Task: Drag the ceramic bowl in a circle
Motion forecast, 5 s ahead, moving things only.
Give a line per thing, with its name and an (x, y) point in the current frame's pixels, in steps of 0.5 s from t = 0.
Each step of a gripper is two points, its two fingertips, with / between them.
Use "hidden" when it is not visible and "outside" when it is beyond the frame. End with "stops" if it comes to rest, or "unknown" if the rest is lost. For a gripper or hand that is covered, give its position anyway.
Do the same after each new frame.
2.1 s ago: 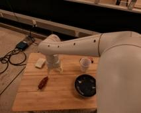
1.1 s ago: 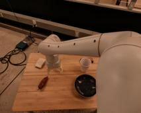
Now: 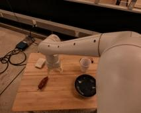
robot's right gripper: (49, 74)/(63, 73) (49, 74)/(63, 73) (49, 74)/(63, 73) (52, 71)/(65, 70) (57, 71)/(69, 71) (63, 75)/(74, 77) (66, 77)/(77, 80) (67, 80)/(79, 83) stops

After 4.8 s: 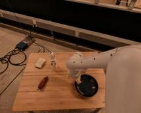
black ceramic bowl: (86, 86) (86, 86) (86, 86) (85, 86) (84, 86) (78, 83) (70, 82) (71, 89) (81, 98) (86, 96) (83, 92)
robot's right gripper: (68, 80)/(79, 84) (68, 80)/(79, 84) (69, 80)/(78, 83) (73, 81)/(74, 82) (73, 81)/(74, 82) (67, 79)/(68, 79) (59, 81)/(60, 81) (59, 89)/(60, 89) (67, 98)/(68, 98) (70, 96)/(71, 96) (78, 87)/(79, 87)

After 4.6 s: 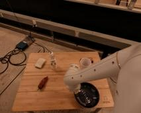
black ceramic bowl: (87, 95) (82, 91) (78, 87) (74, 85) (72, 91) (71, 98) (78, 96) (84, 93) (85, 89) (78, 85) (74, 84)
robot's right gripper: (73, 94)/(74, 94) (78, 85)/(79, 86) (70, 82)/(71, 82) (60, 85)/(61, 85) (56, 95)/(57, 95) (58, 100)/(59, 100) (58, 100)/(59, 100) (72, 93)/(73, 93) (75, 86)/(76, 86) (66, 82)/(67, 82) (63, 81)/(65, 81)

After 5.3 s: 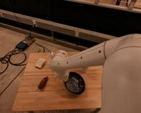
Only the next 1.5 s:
robot's right gripper: (60, 82)/(68, 81) (56, 81)/(72, 80) stops

